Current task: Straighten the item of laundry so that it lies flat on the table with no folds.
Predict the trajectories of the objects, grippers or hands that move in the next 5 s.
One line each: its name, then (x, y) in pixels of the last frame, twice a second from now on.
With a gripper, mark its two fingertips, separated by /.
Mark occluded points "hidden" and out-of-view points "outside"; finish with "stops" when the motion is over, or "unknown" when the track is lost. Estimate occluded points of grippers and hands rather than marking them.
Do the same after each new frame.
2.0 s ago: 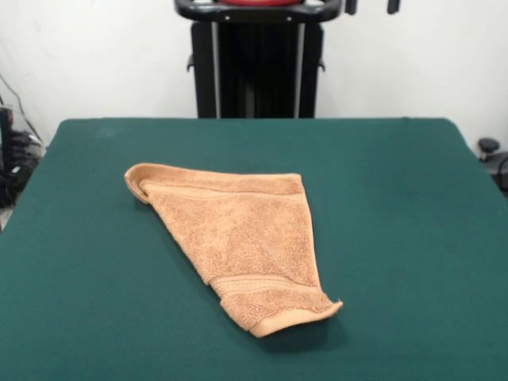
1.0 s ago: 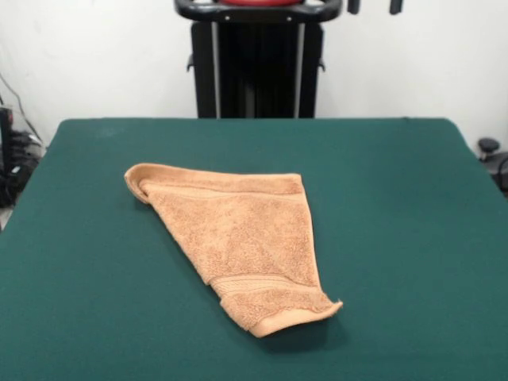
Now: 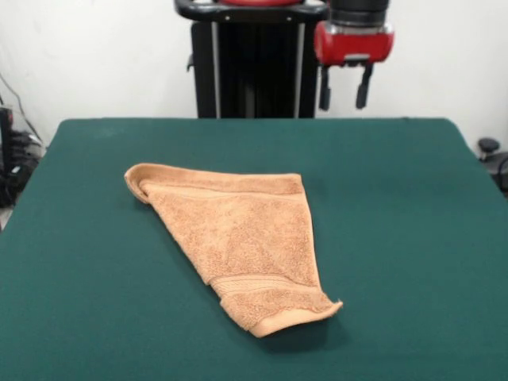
gripper: (359, 108)/(332, 110) (330, 115)/(304, 116) (324, 110)/(297, 111) (326, 109)/(297, 110) (327, 108)/(313, 109) (331, 108)/(331, 108) (331, 108)/(331, 108) (332, 109)/(332, 109) (338, 109)/(338, 109) (345, 109)/(345, 109) (354, 113)/(354, 113)

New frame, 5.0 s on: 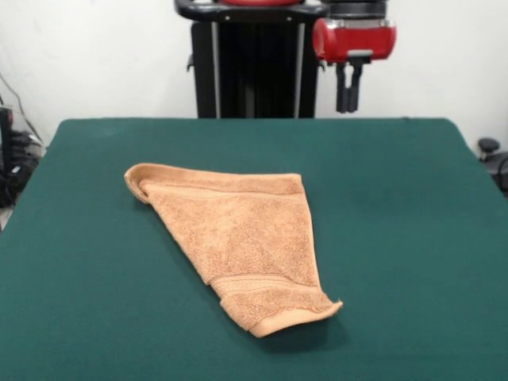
gripper: (353, 112)/(353, 112) (361, 114)/(361, 114) (365, 113)/(365, 113) (379, 110)/(379, 110) (388, 110)/(361, 111) (376, 111)/(348, 111) (373, 120)/(346, 121) (364, 151)/(338, 153) (336, 148)/(310, 149) (330, 138)/(302, 139) (340, 147)/(312, 148)

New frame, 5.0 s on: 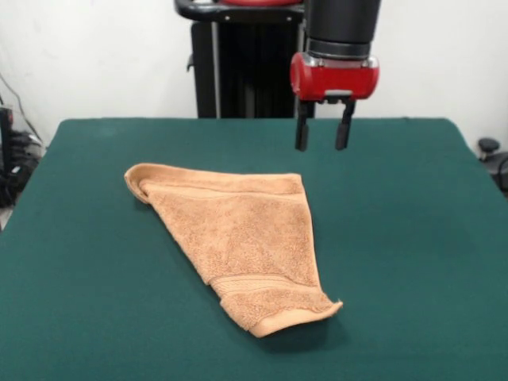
gripper: (340, 149)/(311, 150) (334, 160)/(302, 159) (319, 165)/(284, 165) (279, 166)/(244, 166) (278, 166)/(243, 166) (302, 166)/(268, 167) (338, 167)/(305, 169) (336, 167)/(301, 168) (332, 164)/(295, 166) (346, 173)/(306, 174) (402, 204)/(365, 208)

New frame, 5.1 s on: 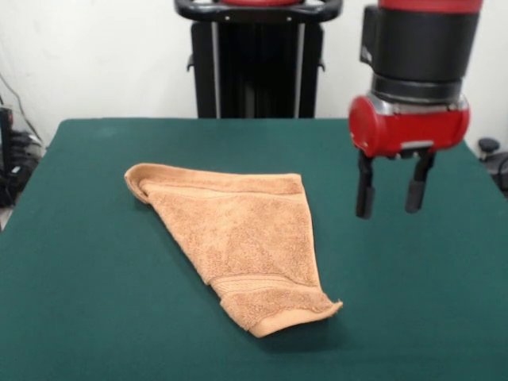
gripper: (415, 213)/(379, 217) (411, 227)/(377, 233) (390, 227)/(355, 231) (378, 243)/(341, 247) (399, 283)/(363, 288) (419, 303)/(384, 310) (431, 296)/(393, 302) (430, 284)/(387, 290) (409, 250)/(363, 253) (369, 235)/(321, 235) (345, 242)/(298, 242)

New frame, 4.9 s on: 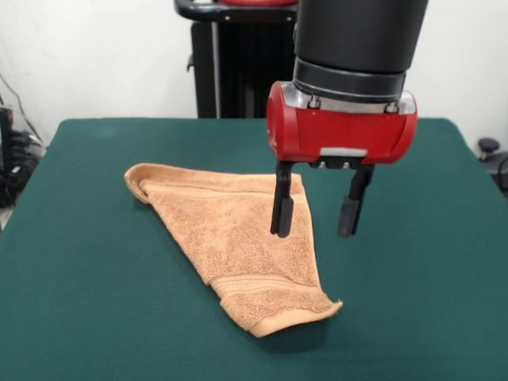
gripper: (346, 238)/(298, 237) (343, 254)/(297, 254) (341, 255)/(295, 255) (341, 259)/(295, 259) (339, 278)/(296, 278) (336, 294)/(297, 296) (337, 303)/(300, 305) (347, 324)/(310, 326) (351, 339)/(313, 341) (351, 339)/(313, 341) (350, 332)/(314, 334)

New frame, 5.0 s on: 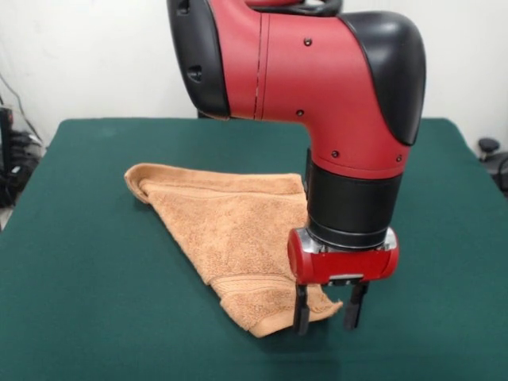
gripper: (350, 332)/(314, 334) (348, 329)/(312, 331) (348, 327)/(312, 329) (348, 327)/(312, 329) (348, 327)/(312, 329) (348, 326)/(313, 329) (347, 314)/(313, 316) (348, 302)/(314, 304) (349, 300)/(314, 302) stops

